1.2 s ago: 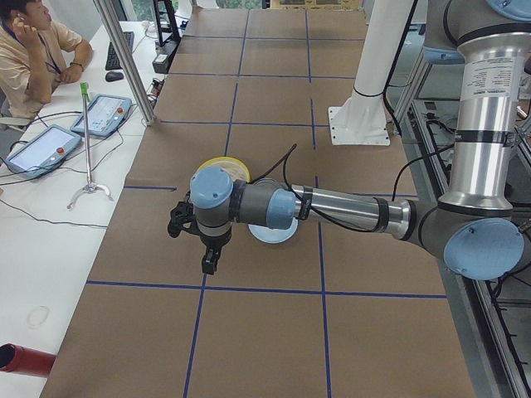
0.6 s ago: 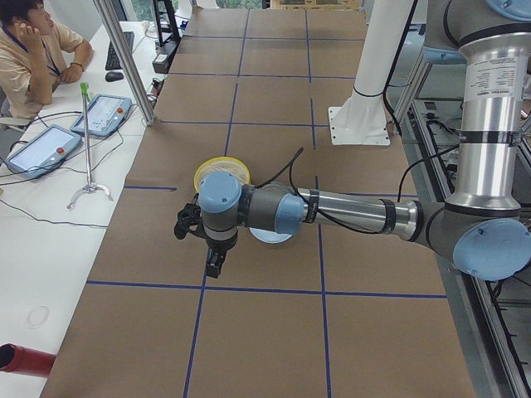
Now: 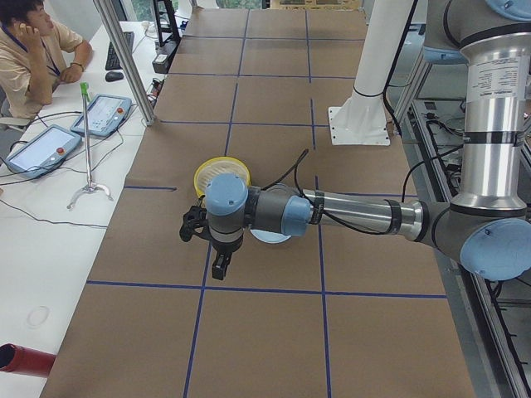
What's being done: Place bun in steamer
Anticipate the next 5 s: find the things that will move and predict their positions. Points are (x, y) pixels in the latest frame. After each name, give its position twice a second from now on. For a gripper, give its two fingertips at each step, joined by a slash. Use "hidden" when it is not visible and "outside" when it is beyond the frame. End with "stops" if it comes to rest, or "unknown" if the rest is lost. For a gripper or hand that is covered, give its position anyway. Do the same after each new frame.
pale steamed bun: hidden hidden (270, 224) (270, 224) (270, 224) (270, 224) (270, 224) (270, 224) (271, 222) (271, 215) (259, 195)
robot's left gripper: (222, 274)/(232, 245) (222, 273)/(233, 245) (217, 263)/(228, 237) (227, 232)/(238, 211) (246, 227)/(255, 208) (259, 231)/(266, 212) (265, 233)/(271, 215) (266, 232)/(271, 217) (267, 231)/(271, 219) (268, 226)/(270, 218) (260, 200)/(262, 193)

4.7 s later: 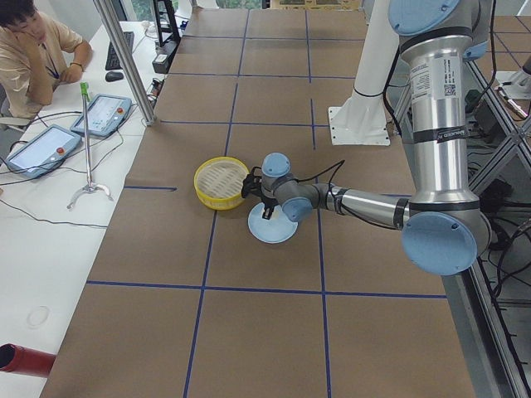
pale steamed bun: (271, 212) (249, 182) (238, 179) (229, 179) (226, 179) (226, 179) (226, 179) (226, 179) hidden hidden hidden
robot's left gripper: (267, 217)/(269, 210) (248, 188)/(250, 181) (227, 177)/(228, 171) (221, 184)/(222, 178) (225, 185)/(225, 179) (225, 184)/(226, 176) (223, 184)/(225, 167) (200, 186)/(206, 166) (185, 220)/(195, 197) (192, 260)/(203, 233) (196, 272)/(206, 243)

